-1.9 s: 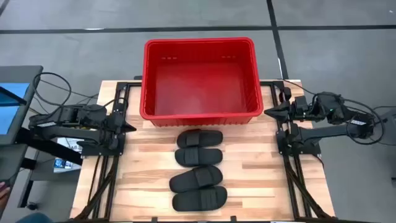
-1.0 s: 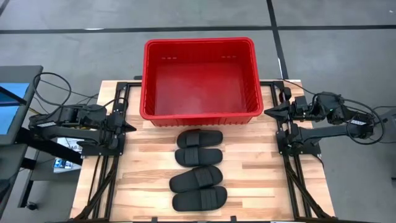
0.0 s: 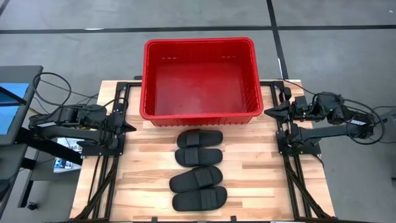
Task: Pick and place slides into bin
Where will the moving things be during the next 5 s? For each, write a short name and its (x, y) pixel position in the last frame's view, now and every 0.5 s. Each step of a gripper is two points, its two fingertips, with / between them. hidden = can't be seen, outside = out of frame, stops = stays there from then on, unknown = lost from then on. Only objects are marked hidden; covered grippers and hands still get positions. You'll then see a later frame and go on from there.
robot's left gripper: (137, 130)/(137, 130) (137, 130)/(137, 130) (137, 130)/(137, 130) (137, 130)/(137, 130) (141, 124)/(141, 124) (151, 118)/(151, 118) (154, 132)/(154, 132) (152, 141)/(152, 141) (155, 151)/(155, 151) (164, 158)/(164, 158) (172, 155)/(172, 155)

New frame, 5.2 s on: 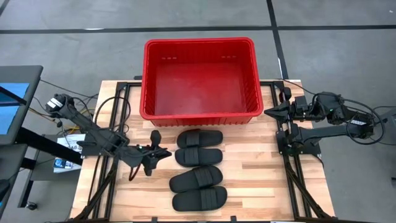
robot's left gripper: (172, 154)/(172, 154) (171, 145)/(171, 145) (173, 143)/(173, 143) (177, 142)/(177, 142) (178, 144)/(178, 144) (180, 143)/(180, 143) (180, 141)/(179, 142) (181, 140)/(178, 140) (182, 137)/(179, 138) (177, 138)/(174, 138) (178, 140)/(174, 141)

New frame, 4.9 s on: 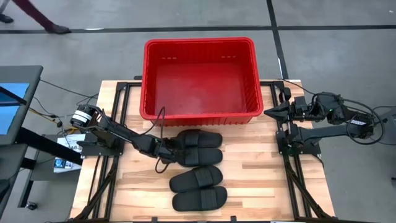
black slide sandal: (199, 139) (199, 139) (199, 139) (199, 139) (199, 139) (199, 138) (200, 136) (200, 135) (201, 134) (204, 133) (208, 130)
robot's left gripper: (177, 140)/(174, 141) (178, 142)/(175, 142) (179, 140)/(176, 140) (179, 142)/(176, 142) (180, 141)/(177, 141) (178, 136)/(178, 136) (178, 135)/(178, 135) (179, 133)/(179, 133) (178, 133)/(178, 133) (180, 130)/(180, 130) (183, 128)/(183, 128)

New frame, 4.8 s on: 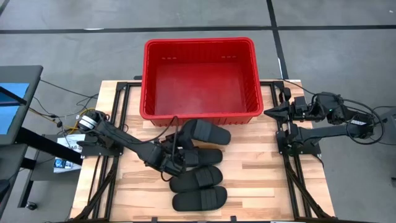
black slide sandal: (206, 132) (210, 127) (212, 125) (212, 125) (212, 126) (212, 129) (212, 125) (212, 125) (212, 125) (213, 126) (217, 125)
robot's left gripper: (183, 131)/(183, 131) (182, 126)/(182, 126) (183, 124)/(183, 124) (183, 124)/(183, 124) (183, 124)/(183, 124) (183, 124)/(183, 124) (183, 124)/(183, 124) (183, 124)/(183, 124) (183, 124)/(183, 124) (184, 124)/(184, 124) (184, 120)/(183, 120)
robot's right gripper: (263, 113)/(263, 113) (264, 113)/(264, 113) (259, 113)/(259, 113) (240, 115)/(240, 109) (223, 119)/(223, 110) (218, 124)/(218, 115) (219, 125)/(219, 116) (219, 126)/(218, 117) (208, 122)/(208, 115) (214, 116)/(214, 116) (217, 115)/(217, 115)

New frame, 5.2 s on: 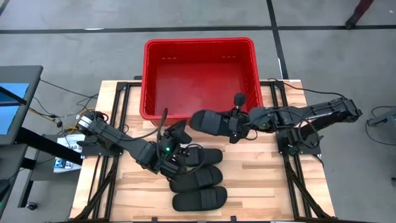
black slide sandal: (218, 124) (222, 95) (230, 60) (228, 57) (227, 63) (228, 69) (229, 76) (230, 75) (230, 77) stops
robot's left gripper: (186, 119)/(183, 120) (167, 95)/(170, 100) (131, 77)/(138, 84) (128, 80)/(135, 86) (129, 85)/(134, 91) stops
robot's right gripper: (217, 114)/(217, 114) (224, 87)/(224, 87) (240, 42)/(240, 42) (234, 43)/(234, 43) (234, 60)/(234, 60) (236, 68)/(236, 68) (237, 69)/(237, 69) (237, 68)/(237, 68) (237, 71)/(237, 71) (238, 74)/(238, 74) (237, 74)/(238, 74)

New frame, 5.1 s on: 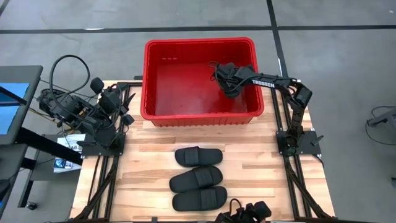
black slide sandal: (231, 80) (232, 84) (234, 88) stops
robot's left gripper: (130, 87)/(135, 93) (130, 87)/(136, 94) (130, 87)/(136, 94) (130, 87)/(136, 94) (130, 87)/(135, 93) (128, 90)/(132, 97) (146, 122)/(148, 129) (155, 139)/(155, 146) stops
robot's right gripper: (237, 75)/(238, 74) (236, 75)/(239, 73) (235, 78)/(240, 74) (233, 74)/(237, 71) (232, 69)/(235, 66) (221, 81)/(223, 78) (217, 110)/(219, 106) (219, 135)/(220, 131) (227, 144)/(227, 140) (232, 149)/(234, 146) (229, 151)/(231, 149)

